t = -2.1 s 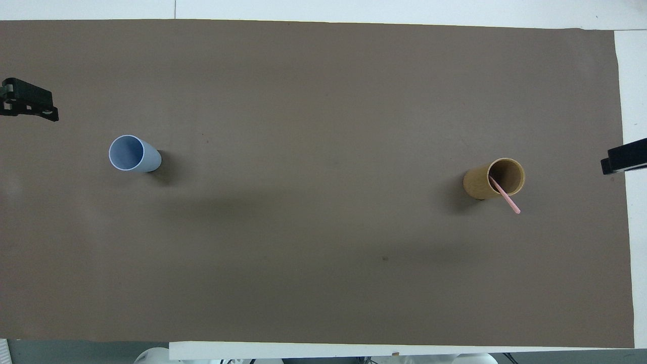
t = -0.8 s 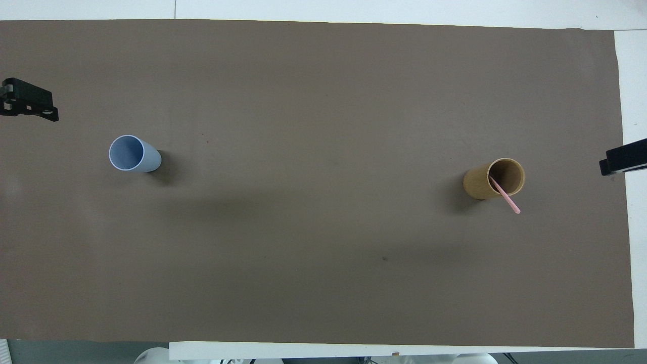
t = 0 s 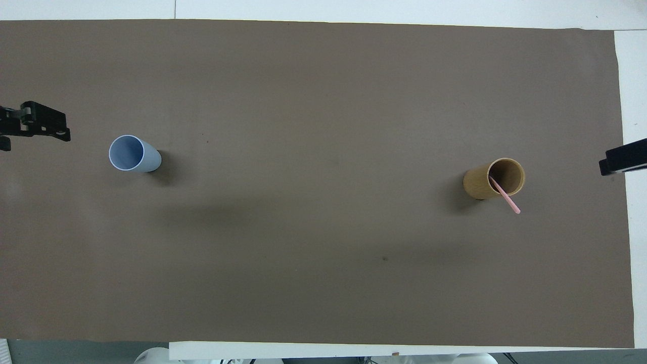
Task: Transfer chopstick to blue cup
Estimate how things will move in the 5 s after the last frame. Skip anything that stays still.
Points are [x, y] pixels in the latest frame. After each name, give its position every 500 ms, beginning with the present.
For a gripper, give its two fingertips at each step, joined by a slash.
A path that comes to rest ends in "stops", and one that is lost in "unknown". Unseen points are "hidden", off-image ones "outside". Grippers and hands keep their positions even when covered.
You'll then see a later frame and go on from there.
blue cup: [134, 154] [134, 154] [136, 154] [160, 145] [237, 163] [271, 187] stops
robot's left gripper: [63, 134]/[8, 143] [105, 151]/[62, 160] [127, 153]/[99, 161] [142, 153]/[141, 153] [233, 171]/[232, 172] [262, 173]/[244, 180] [201, 124]/[157, 142] [37, 131]/outside [47, 130]/outside [35, 127]/outside [32, 127]/outside
robot's right gripper: outside/[605, 167] outside/[604, 168] outside/[602, 169] outside/[601, 170] outside/[605, 181] [622, 183]/[567, 185] [563, 186]/[517, 187] [535, 192]/[498, 191] [514, 203]/[486, 202] [512, 203]/[488, 201] [512, 200]/[493, 199]

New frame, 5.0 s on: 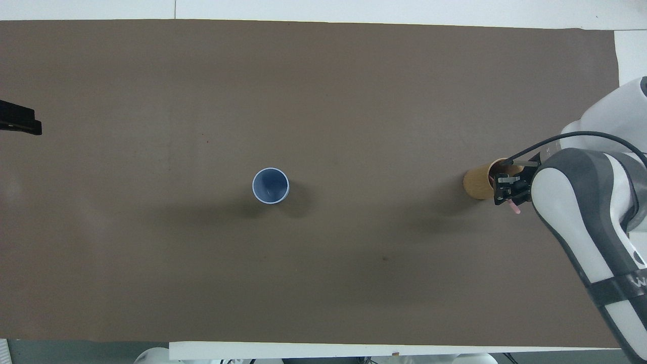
pink chopstick: [501, 192] [503, 195] [535, 194] [512, 200] [347, 207] [277, 221] [274, 221] [271, 209] [267, 205] stops
robot's left gripper: [32, 127]/outside [32, 128]/outside [32, 128]/outside [32, 128]/outside [33, 128]/outside [33, 128]/outside [33, 128]/outside [33, 128]/outside [33, 128]/outside [61, 132]/[3, 133] [91, 137]/[33, 138]
robot's right gripper: [511, 200]/[494, 199] [505, 203]/[501, 203] [545, 206]/[540, 206] [534, 215]/[529, 216] [343, 225]/[338, 224] [278, 236]/[274, 235] [275, 238]/[271, 237] [277, 222]/[266, 217] [345, 187]/[302, 169] [537, 139]/[488, 133] [643, 157]/[581, 157]

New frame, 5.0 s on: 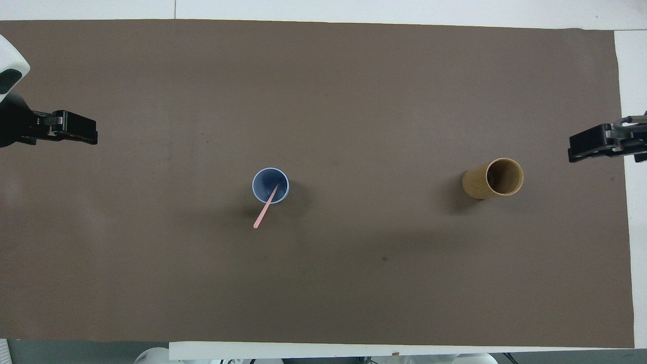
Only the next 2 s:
robot's left gripper: [90, 137]/[32, 138] [73, 132]/[13, 134] [54, 131]/outside [54, 131]/outside unknown
robot's right gripper: [637, 155]/[575, 155] outside/[619, 159] outside/[620, 161] outside/[614, 162] unknown

